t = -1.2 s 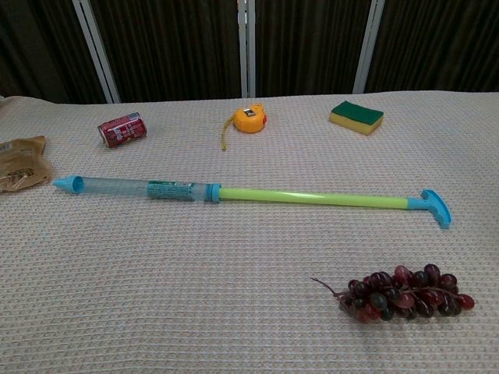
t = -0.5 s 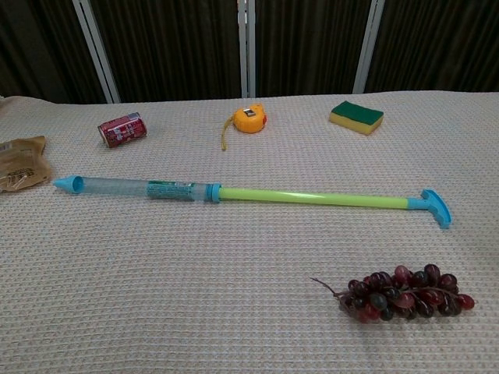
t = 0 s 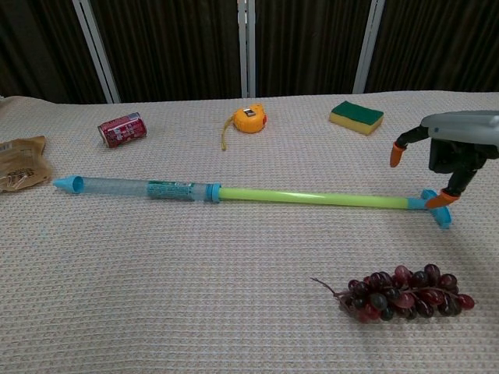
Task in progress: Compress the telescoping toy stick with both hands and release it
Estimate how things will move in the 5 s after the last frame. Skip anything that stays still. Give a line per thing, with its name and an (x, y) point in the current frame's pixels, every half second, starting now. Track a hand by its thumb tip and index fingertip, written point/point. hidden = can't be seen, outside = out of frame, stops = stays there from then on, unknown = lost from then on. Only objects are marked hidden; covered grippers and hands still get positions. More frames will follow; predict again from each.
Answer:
green and blue telescoping toy stick: (252, 195) (252, 195) (253, 195) (254, 196) (253, 196) (257, 194) (262, 192) (265, 190) (267, 190) (266, 183) (263, 173)
left robot hand: outside outside outside outside outside (48, 195)/(79, 145) (105, 201)/(125, 170) (112, 199)/(126, 177) (115, 200)/(125, 182) (119, 194)/(127, 179) (138, 185)/(145, 169)
right robot hand: (426, 206)/(393, 166) (412, 207)/(398, 188) (411, 210)/(402, 195) (413, 213)/(408, 199) (412, 213)/(407, 199) (416, 206)/(411, 193) (422, 201)/(417, 189) (425, 198)/(421, 185) (426, 196)/(422, 184) (425, 189)/(419, 177) (406, 179)/(400, 167)

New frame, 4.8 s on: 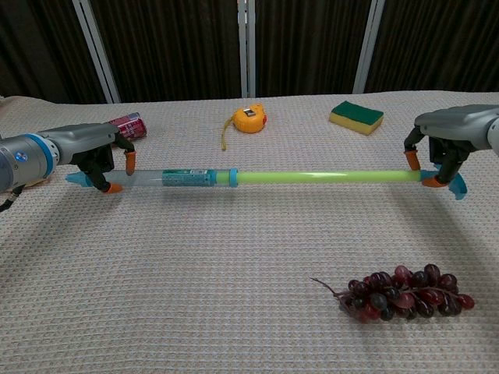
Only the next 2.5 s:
green and blue telescoping toy stick: (266, 178) (260, 167) (258, 170) (264, 176) (272, 200) (271, 203)
left robot hand: (122, 189)/(129, 174) (161, 178)/(168, 163) (189, 182)/(196, 164) (186, 183)/(196, 156) (130, 172)/(154, 102) (17, 160)/(41, 65)
right robot hand: (423, 182)/(416, 171) (382, 175)/(377, 162) (355, 178)/(349, 165) (362, 178)/(345, 151) (423, 172)/(385, 100) (497, 144)/(479, 61)

